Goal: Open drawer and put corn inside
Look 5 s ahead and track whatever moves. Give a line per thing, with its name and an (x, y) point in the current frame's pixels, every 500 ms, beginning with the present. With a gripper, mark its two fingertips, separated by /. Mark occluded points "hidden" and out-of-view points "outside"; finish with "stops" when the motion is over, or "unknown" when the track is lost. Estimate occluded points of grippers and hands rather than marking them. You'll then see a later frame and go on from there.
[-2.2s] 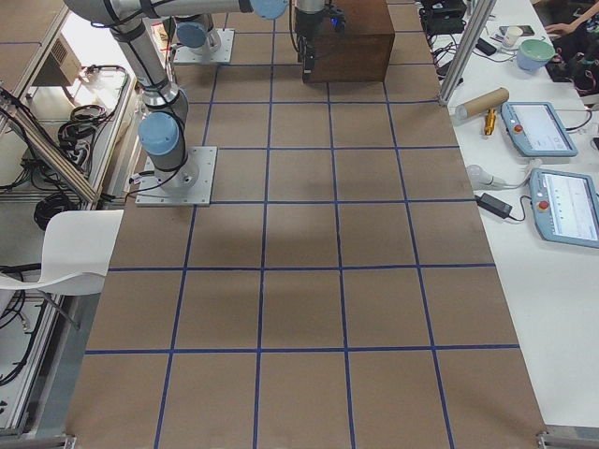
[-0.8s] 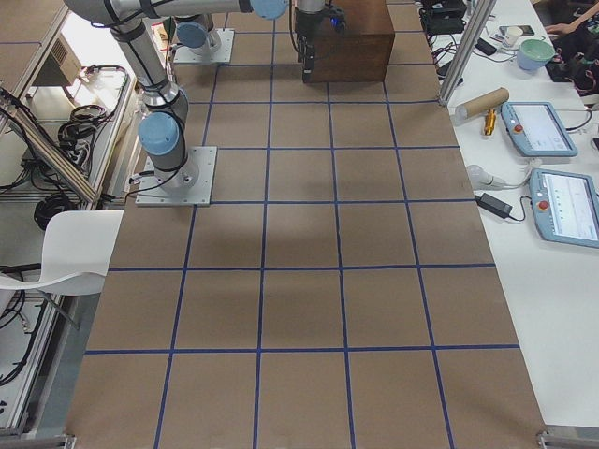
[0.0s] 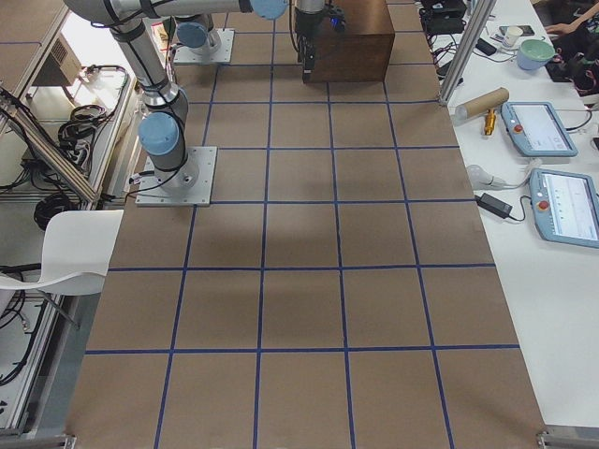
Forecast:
robot's left gripper: outside outside outside outside outside outside/(328, 2) (332, 3)/(335, 5) (334, 9)/(336, 11) (335, 13)/(337, 15) stops

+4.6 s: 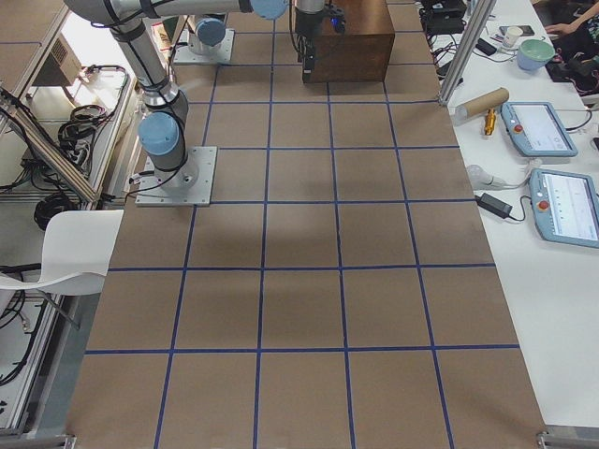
robot's left gripper: (335, 16)/(337, 18) (335, 15)/(337, 18) (332, 10)/(335, 12) (328, 5)/(332, 8) (328, 1)/(332, 4) outside/(331, 0) outside outside outside outside/(324, 2) (322, 2)/(322, 10)

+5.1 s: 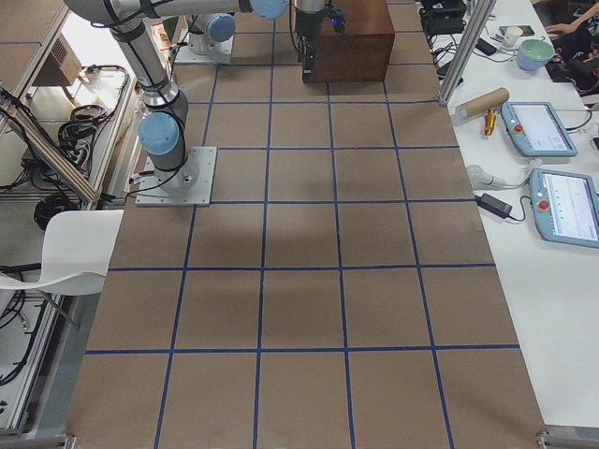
robot's left gripper: (322, 2)/(322, 11) (323, 3)/(322, 11) (323, 6)/(323, 10) (323, 5)/(323, 9) outside outside outside outside outside outside outside

